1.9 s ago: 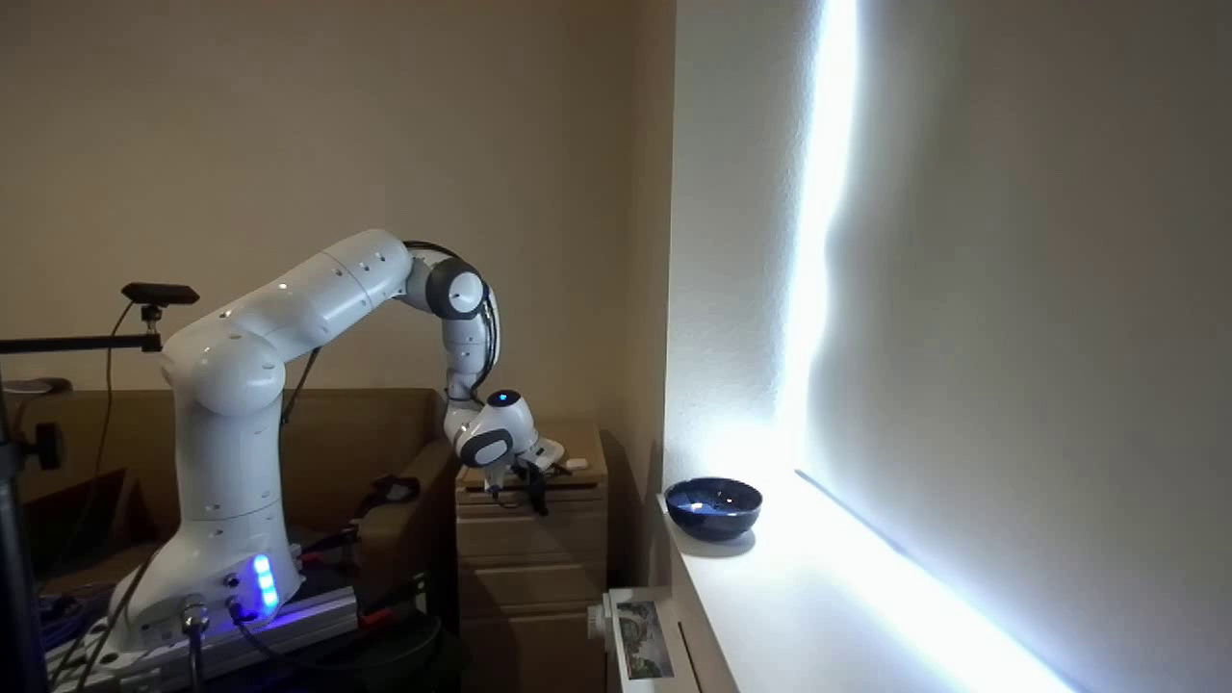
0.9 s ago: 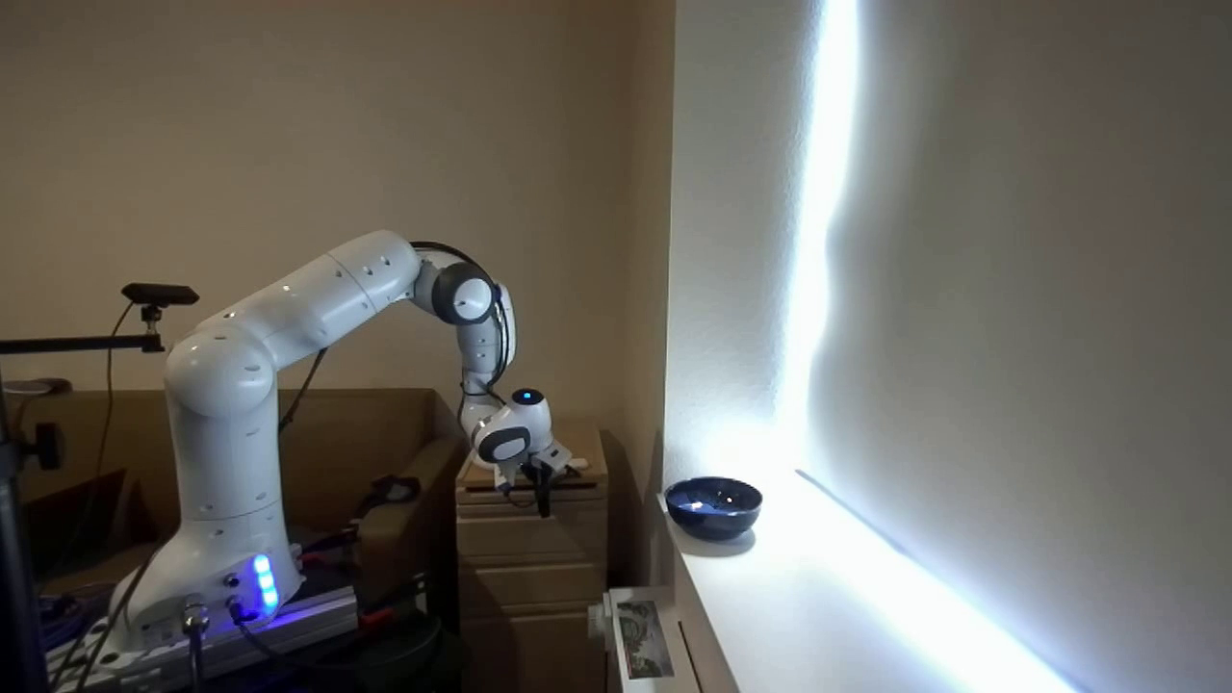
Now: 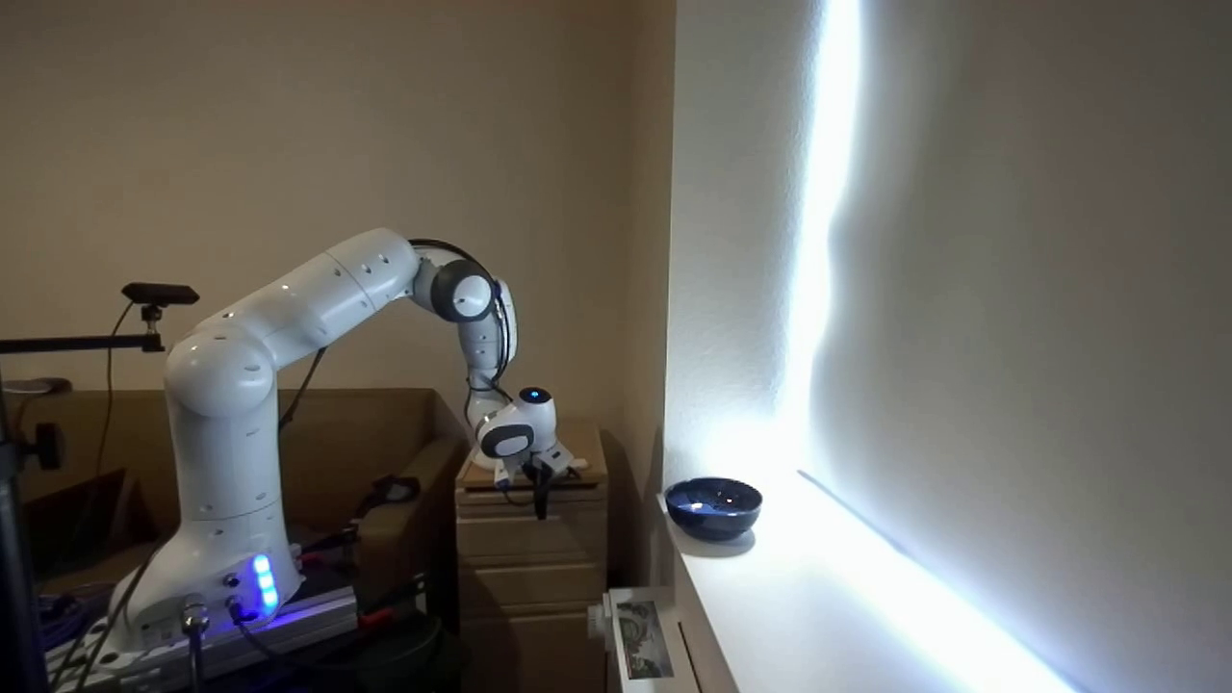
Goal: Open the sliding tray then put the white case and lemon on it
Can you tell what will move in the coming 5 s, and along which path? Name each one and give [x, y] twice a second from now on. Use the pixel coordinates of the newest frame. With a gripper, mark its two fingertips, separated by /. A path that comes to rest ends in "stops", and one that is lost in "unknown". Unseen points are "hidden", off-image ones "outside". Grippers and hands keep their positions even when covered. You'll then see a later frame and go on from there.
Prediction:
wooden sliding tray: [531, 491] [531, 498] [527, 516] [526, 528] stops
gripper: [543, 518]/[542, 493] [538, 530]/[541, 507] [527, 559]/[536, 536] [517, 585]/[531, 561] [530, 568]/[540, 543] [559, 458]/[554, 438] [559, 452]/[554, 432] [552, 440]/[538, 426] [552, 446]/[537, 434] [562, 446]/[550, 433] [568, 440]/[559, 427]

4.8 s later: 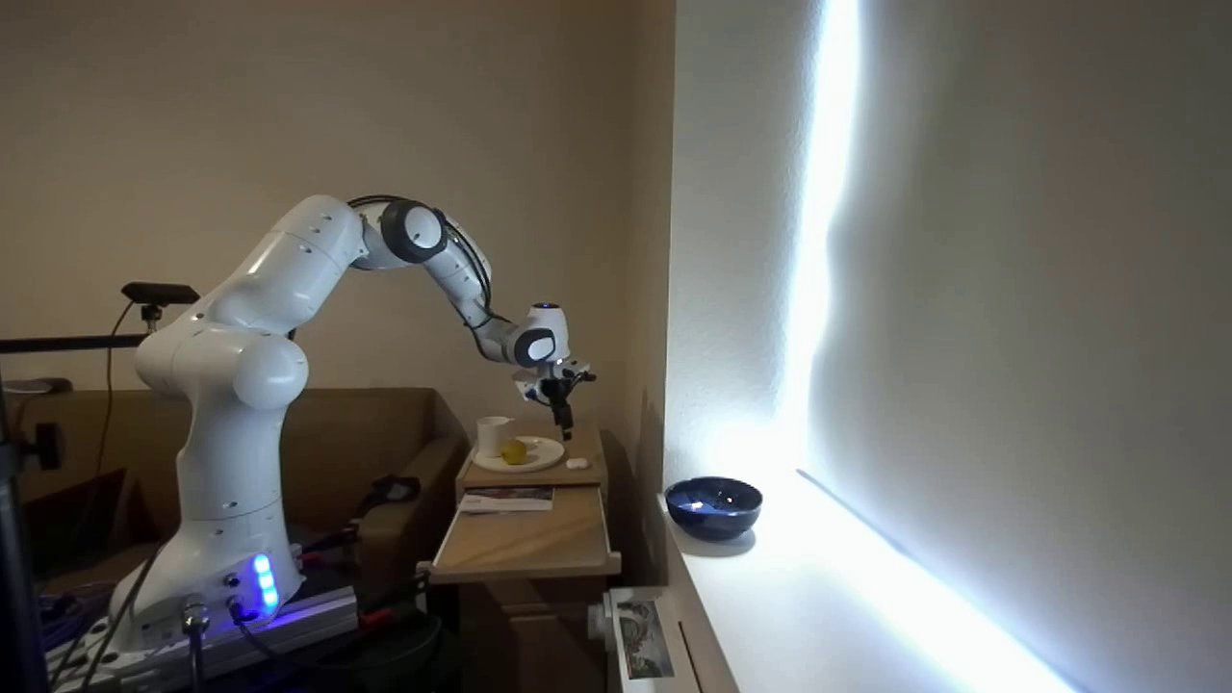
small white case: [578, 464] [578, 464] [578, 464] [578, 464] [578, 464] [578, 464] [578, 464] [579, 464] [578, 457] [547, 462] [512, 498]
gripper: [569, 439]/[560, 426] [569, 447]/[561, 433] [573, 455]/[567, 443] [574, 460]/[568, 447] [575, 466]/[568, 454] [576, 468]/[570, 455] [574, 471]/[571, 463] [575, 473]/[572, 466] [573, 468]/[569, 461] [546, 464]/[541, 458] [502, 500]/[500, 494]

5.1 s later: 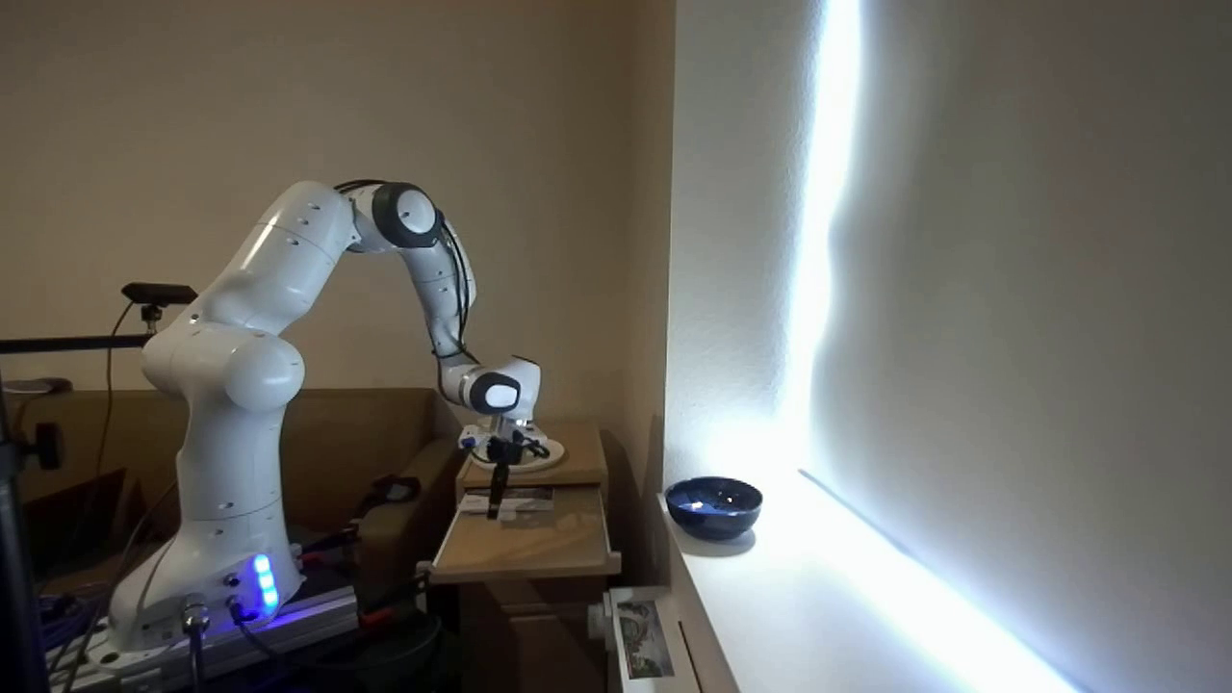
small white case: [502, 512] [510, 541] stops
gripper: [494, 518]/[495, 510] [496, 550]/[505, 540] [496, 551]/[510, 539] [492, 550]/[515, 530] [519, 473]/[529, 451] [518, 445]/[524, 423] [522, 427]/[519, 409] [526, 422]/[512, 413] [527, 419]/[511, 410] [521, 427]/[500, 418] [521, 432]/[500, 424]

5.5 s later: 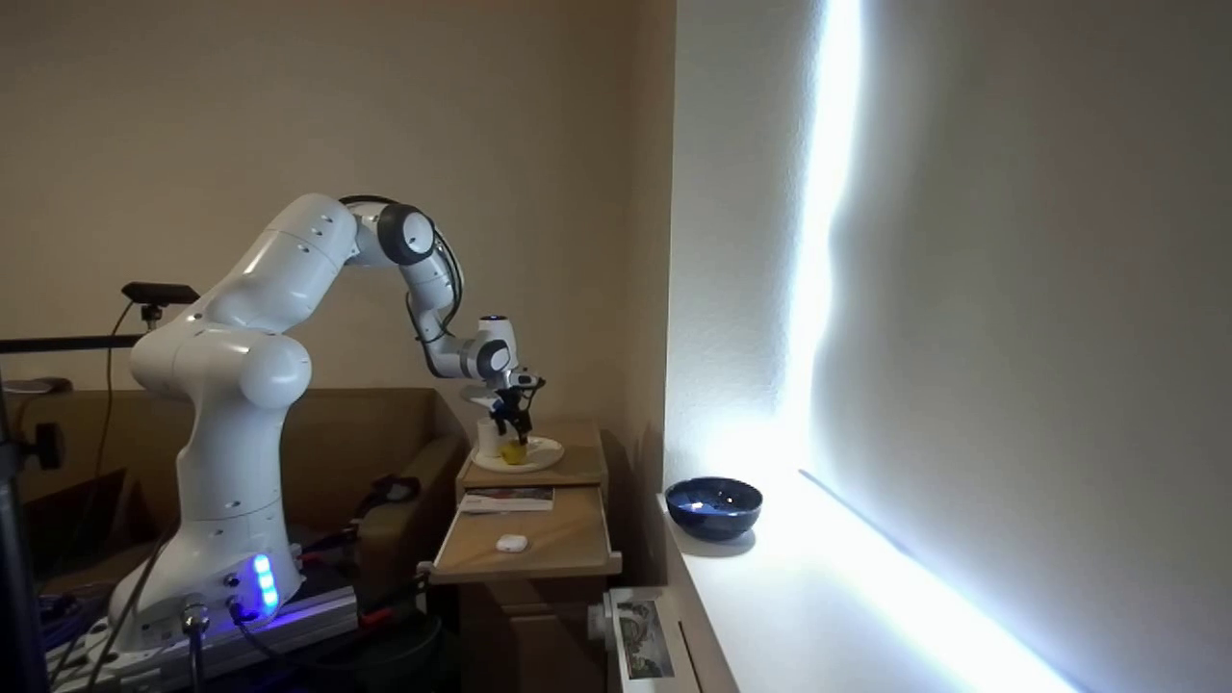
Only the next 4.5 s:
yellow lemon: [514, 452] [514, 452] [514, 452] [514, 452] [516, 451] [521, 447] [498, 465] [477, 518] stops
gripper: [524, 444]/[504, 435] [526, 450]/[508, 441] [526, 454]/[509, 443] [521, 455]/[509, 446] [523, 456]/[513, 445] [532, 449]/[522, 438] [503, 471]/[495, 458] [482, 522]/[481, 508] [477, 531]/[481, 516] [482, 523]/[488, 503]

